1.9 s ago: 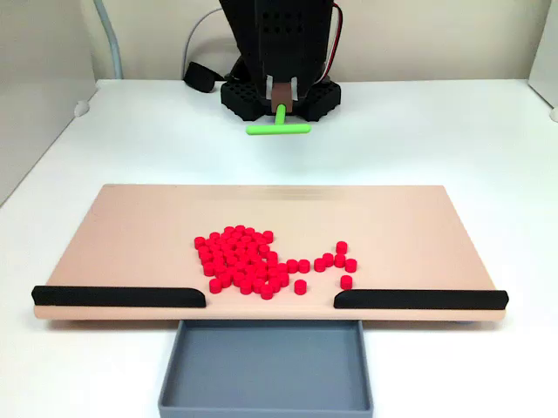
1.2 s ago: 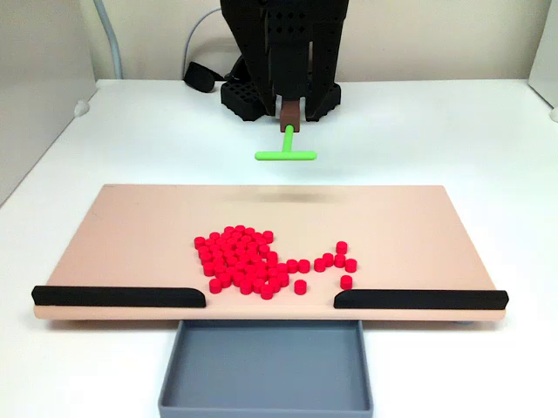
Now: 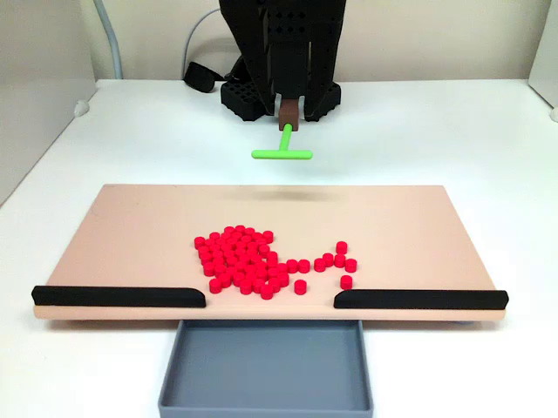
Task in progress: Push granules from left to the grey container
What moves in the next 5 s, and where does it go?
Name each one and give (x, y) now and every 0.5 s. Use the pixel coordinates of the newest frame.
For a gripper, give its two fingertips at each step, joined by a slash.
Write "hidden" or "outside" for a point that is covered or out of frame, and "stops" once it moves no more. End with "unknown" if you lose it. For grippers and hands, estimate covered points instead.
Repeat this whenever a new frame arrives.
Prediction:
green T-shaped pusher with brown grip: (286, 133) (289, 133) (299, 133) (325, 128) (372, 141) (422, 184) (438, 224) (422, 239) (412, 250) (409, 259) (407, 264)
gripper: (278, 108)/(288, 108) (281, 108)/(291, 108) (288, 108)/(298, 108) (332, 92)/(342, 94) (389, 118)/(396, 121) (458, 159)/(464, 164) (472, 206)/(477, 213) (453, 226)/(458, 233) (453, 235)/(458, 242) (446, 236)/(450, 243) (447, 247)/(451, 254)

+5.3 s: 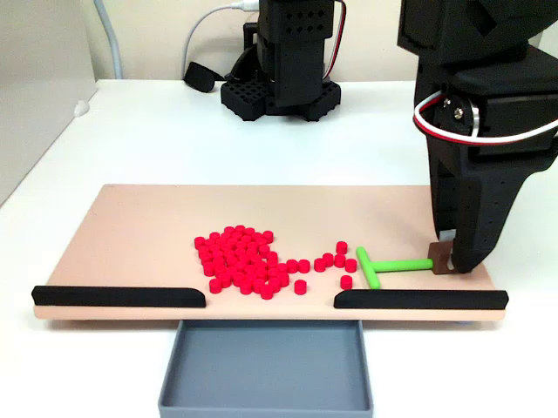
green T-shaped pusher with brown grip: (406, 264) (395, 266) (383, 269) (375, 270) (354, 275) (352, 278) (349, 280) (346, 283) (340, 287) (335, 291) (330, 294)
gripper: (443, 250)/(447, 257) (430, 253)/(434, 260) (416, 255)/(421, 262) (406, 256)/(411, 263) (398, 258)/(402, 265) (394, 259)/(399, 266) (389, 259)/(394, 267) (383, 260)/(389, 268) (375, 262)/(382, 269) (362, 265)/(369, 271) (351, 268)/(360, 274)

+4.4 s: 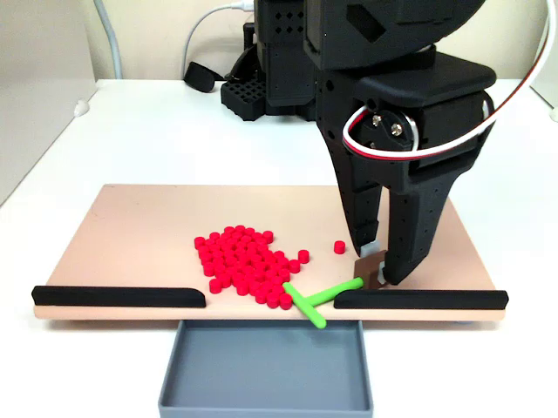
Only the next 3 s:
green T-shaped pusher with brown grip: (336, 291) (331, 294) (327, 296) (336, 242) (313, 165) (281, 118) (276, 115)
gripper: (364, 264)/(372, 271) (352, 267)/(361, 274) (351, 265)/(360, 271) (349, 220)/(361, 223) (310, 128)/(321, 129) (271, 96)/(281, 96) (254, 94)/(265, 94)

